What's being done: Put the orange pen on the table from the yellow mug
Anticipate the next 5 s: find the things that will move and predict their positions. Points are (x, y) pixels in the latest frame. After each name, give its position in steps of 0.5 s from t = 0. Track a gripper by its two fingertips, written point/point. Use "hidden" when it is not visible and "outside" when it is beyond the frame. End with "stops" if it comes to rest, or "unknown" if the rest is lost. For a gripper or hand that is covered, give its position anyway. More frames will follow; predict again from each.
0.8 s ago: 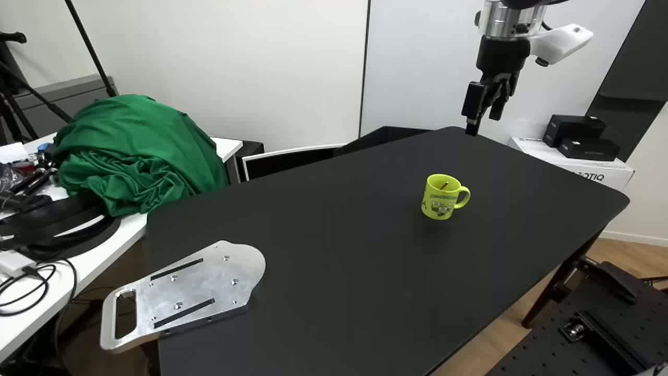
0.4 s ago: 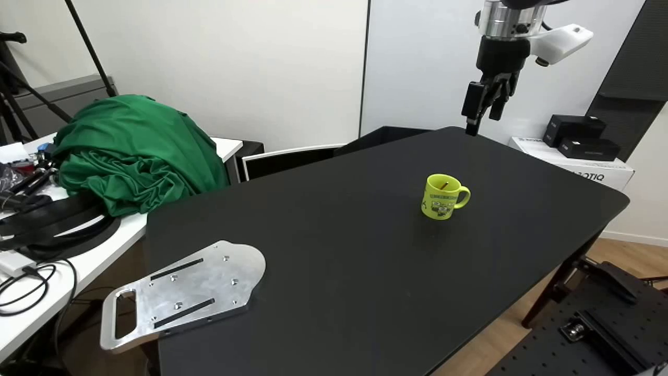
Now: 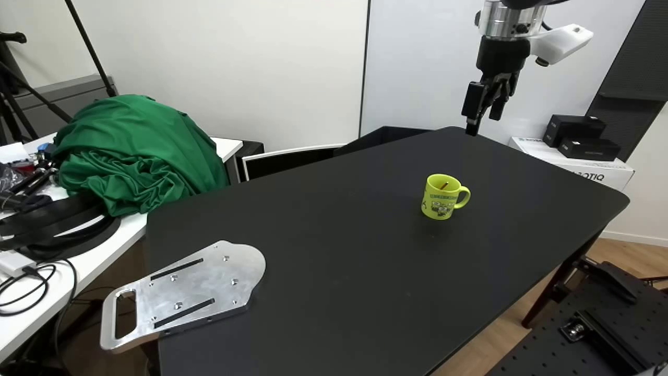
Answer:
orange pen: (438, 194) (438, 194) (438, 194) (438, 194) (438, 194) (438, 194) (438, 194) (438, 194) (437, 194) (432, 188) (429, 163)
gripper: (493, 118)/(472, 132) (480, 126)/(459, 139) (465, 139)/(442, 150) (452, 161)/(423, 165) (449, 179)/(417, 177) (456, 186)/(421, 182) (461, 189)/(426, 184) (458, 193)/(431, 189) (447, 191)/(438, 189) (442, 182)/(439, 182) (442, 158)/(438, 158)

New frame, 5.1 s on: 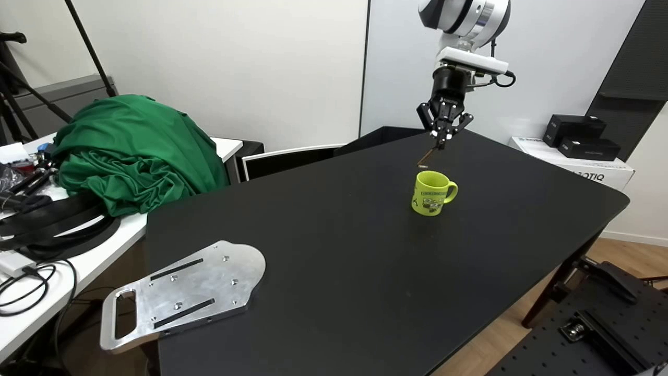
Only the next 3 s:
orange pen: (428, 156) (402, 153) (354, 165) (330, 176) (329, 185) (332, 194) (334, 202)
gripper: (440, 151)/(437, 150) (418, 147)/(415, 146) (363, 177)/(360, 177) (340, 183)/(338, 184) (346, 204)/(343, 204) (349, 192)/(333, 196) (348, 154)/(321, 157)

